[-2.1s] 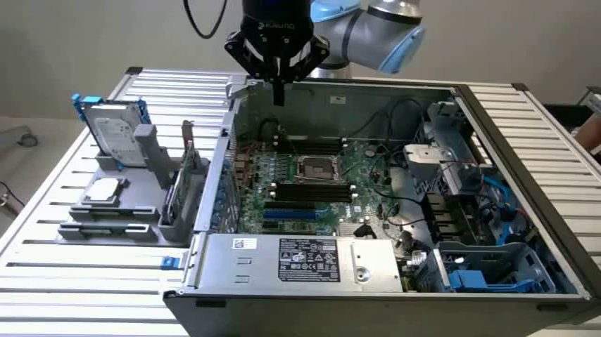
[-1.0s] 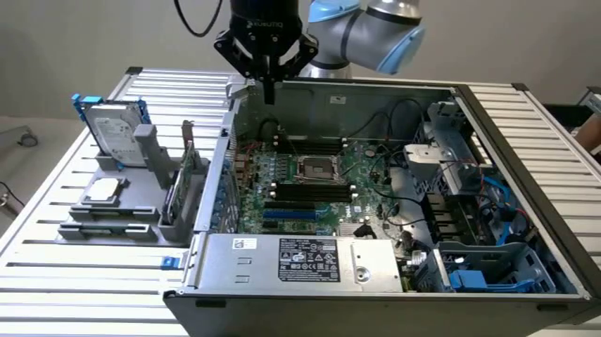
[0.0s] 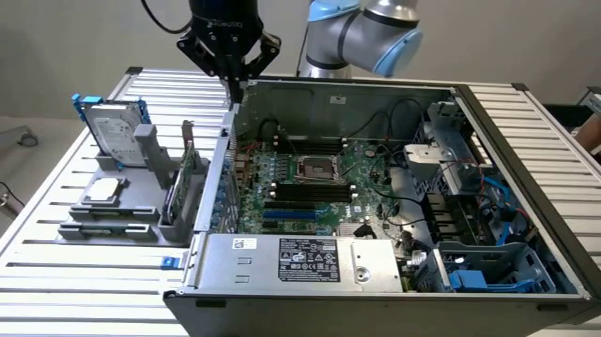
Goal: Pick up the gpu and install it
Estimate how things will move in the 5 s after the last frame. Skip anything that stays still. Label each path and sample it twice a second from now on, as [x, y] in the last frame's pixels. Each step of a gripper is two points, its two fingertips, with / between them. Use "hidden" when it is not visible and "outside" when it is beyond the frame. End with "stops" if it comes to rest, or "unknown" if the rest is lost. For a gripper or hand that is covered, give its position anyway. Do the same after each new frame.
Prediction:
gripper: [237, 100]/[236, 99] [221, 102]/[221, 102] [206, 104]/[205, 104] [190, 107]/[189, 107] [177, 112]/[177, 112] [175, 113]/[174, 113] [175, 113]/[174, 113] [175, 113]/[174, 113] [177, 114]/[172, 113] [181, 116]/[163, 115] [176, 125]/[158, 123]

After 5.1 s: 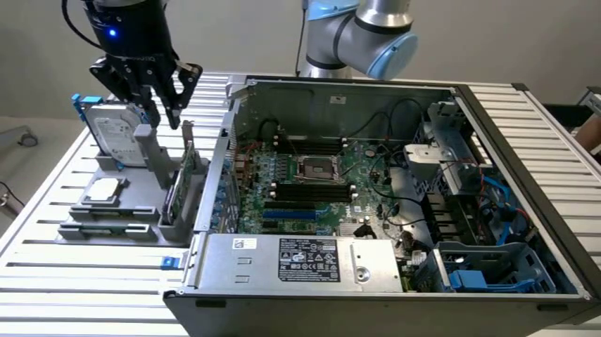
gripper: [175, 126]/[157, 125] [173, 135]/[155, 133] [172, 142]/[154, 141] [172, 149]/[154, 148] [173, 153]/[155, 153] [175, 157]/[157, 158] [178, 161]/[160, 162] [182, 166]/[165, 166] [183, 169]/[166, 170] [184, 172]/[167, 173] [184, 175]/[167, 175]

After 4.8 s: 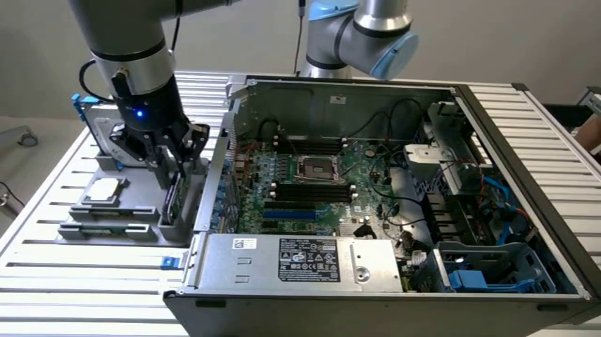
graphics card: [179, 184] [179, 184] [179, 184] [179, 184] [178, 182] [175, 177] [172, 172] [170, 168] [167, 158] [169, 148] [175, 139]
gripper: [184, 174]/[167, 174] [184, 176]/[168, 177] [184, 179]/[168, 179] [183, 182]/[172, 182] [183, 184]/[174, 184] [182, 180]/[172, 180] [179, 171]/[169, 171] [176, 162]/[165, 162] [172, 151]/[161, 151] [174, 140]/[162, 140] [181, 129]/[169, 129]

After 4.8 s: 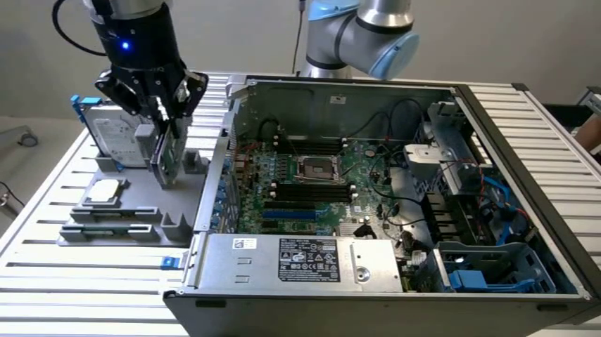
graphics card: [171, 143] [182, 133] [194, 122] [206, 110] [218, 98] [236, 100] [255, 102] [273, 104] [290, 106] [301, 106] [312, 106]
gripper: [177, 134]/[165, 134] [188, 122]/[176, 122] [200, 109]/[187, 109] [213, 96]/[200, 95] [228, 85]/[214, 84] [245, 83]/[232, 82] [263, 84]/[250, 83] [281, 85]/[267, 85] [298, 87]/[285, 86] [316, 91]/[303, 90] [326, 94]/[313, 93]

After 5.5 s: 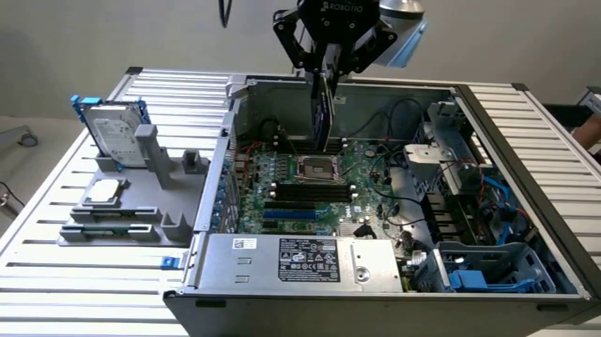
graphics card: [322, 106] [322, 106] [322, 106] [323, 107] [323, 109] [323, 110] [322, 111] [321, 112] [319, 113] [318, 115] [316, 118]
gripper: [326, 94]/[313, 93] [326, 94]/[313, 93] [326, 94]/[313, 93] [327, 95]/[315, 95] [327, 96]/[315, 97] [326, 99]/[314, 100] [325, 101]/[314, 103] [324, 104]/[313, 107] [323, 107]/[312, 110] [321, 110]/[312, 114] [320, 114]/[312, 119]

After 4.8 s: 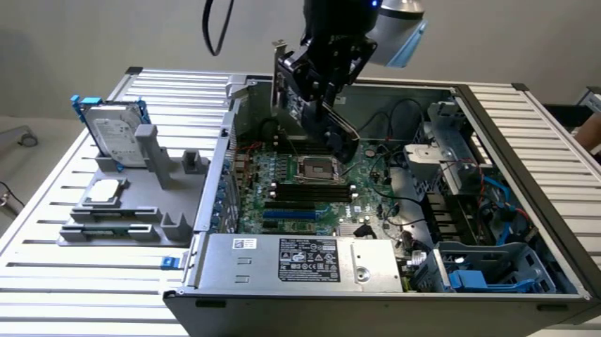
graphics card: [316, 116] [315, 119] [314, 122] [314, 125] [313, 128] [312, 131] [310, 134] [310, 137] [309, 141] [307, 146] [304, 151]
gripper: [321, 113]/[312, 117] [320, 117]/[311, 121] [319, 119]/[311, 125] [318, 122]/[312, 128] [317, 125]/[312, 131] [316, 127]/[312, 134] [316, 130]/[313, 137] [315, 133]/[313, 140] [315, 136]/[314, 144] [314, 141]/[314, 148] [311, 146]/[311, 153]

